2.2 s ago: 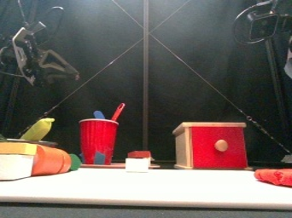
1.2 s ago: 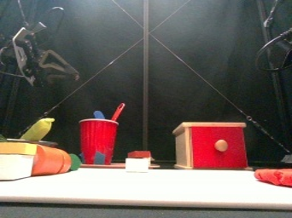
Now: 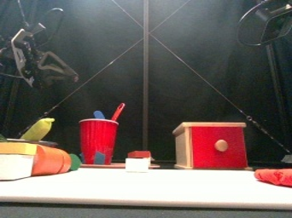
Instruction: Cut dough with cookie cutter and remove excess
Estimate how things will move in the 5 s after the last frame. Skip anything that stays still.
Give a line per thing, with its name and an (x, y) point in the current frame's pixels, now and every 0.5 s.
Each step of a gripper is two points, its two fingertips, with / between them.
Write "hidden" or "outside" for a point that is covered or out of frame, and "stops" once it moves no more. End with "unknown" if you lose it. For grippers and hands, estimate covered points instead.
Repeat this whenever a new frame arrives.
metal cookie cutter with handle: hidden hidden hidden (280, 107) (283, 124) (285, 138) (287, 142) stops
left gripper: (77, 76)/(76, 80) (77, 77)/(75, 80) (76, 78)/(75, 81) (76, 78)/(75, 81) (76, 79)/(75, 82) (76, 80)/(74, 83) (76, 80)/(74, 83) (78, 75)/(77, 79) (96, 72)/(95, 75) (123, 70)/(122, 75) (151, 69)/(150, 74)
right gripper: outside outside outside (287, 71)/(281, 73) (289, 84)/(282, 85) (290, 93)/(283, 94) (290, 86)/(280, 91) (284, 63)/(268, 65) (279, 56)/(263, 55) (279, 65)/(267, 65) (279, 73)/(271, 74)

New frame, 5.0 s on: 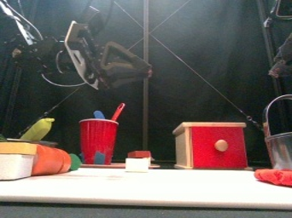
left gripper: (151, 69)/(150, 74) (186, 66)/(183, 83) (219, 66)/(212, 90) (245, 73)/(235, 95) (256, 89)/(247, 103) (267, 100)/(255, 114) (276, 112)/(261, 124) (281, 114)/(265, 125) (285, 121)/(269, 131) (285, 120)/(272, 128) (284, 124)/(278, 129)

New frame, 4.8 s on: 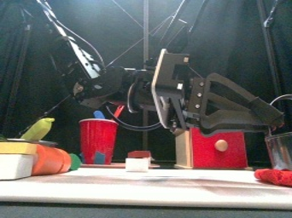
metal cookie cutter with handle: (287, 142) (286, 144) (286, 146) (286, 149) (287, 151) stops
left gripper: (283, 120)/(275, 127) (286, 129)/(281, 132) (286, 132)/(282, 135) (287, 136)/(282, 138) (288, 138)/(283, 140) (288, 138)/(284, 141) (288, 139)/(284, 142) (283, 136)/(279, 139) (270, 129)/(266, 133) (264, 139)/(261, 142) (270, 160)/(266, 162)
right gripper: outside outside outside outside outside outside outside outside outside (286, 125)/(290, 130) (281, 129)/(287, 134)

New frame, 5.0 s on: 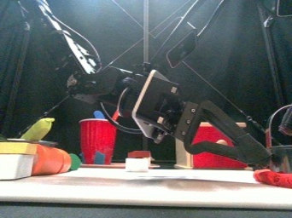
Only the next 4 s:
metal cookie cutter with handle: (287, 152) (287, 152) (286, 150) (283, 145) (278, 137) (268, 126) (253, 120) (252, 135) (250, 150)
left gripper: (270, 161)/(266, 162) (271, 165)/(267, 166) (271, 168)/(267, 170) (270, 170)/(266, 171) (269, 171)/(266, 172) (269, 170)/(266, 172) (270, 156)/(266, 158) (260, 148)/(257, 150) (250, 140)/(247, 143)
right gripper: (281, 129)/(287, 134) (284, 132)/(289, 137) (282, 131)/(287, 137) (274, 127)/(280, 132) (263, 122)/(268, 127) (252, 113)/(256, 117) (238, 112)/(243, 115) (232, 113)/(241, 117) (226, 114)/(239, 118)

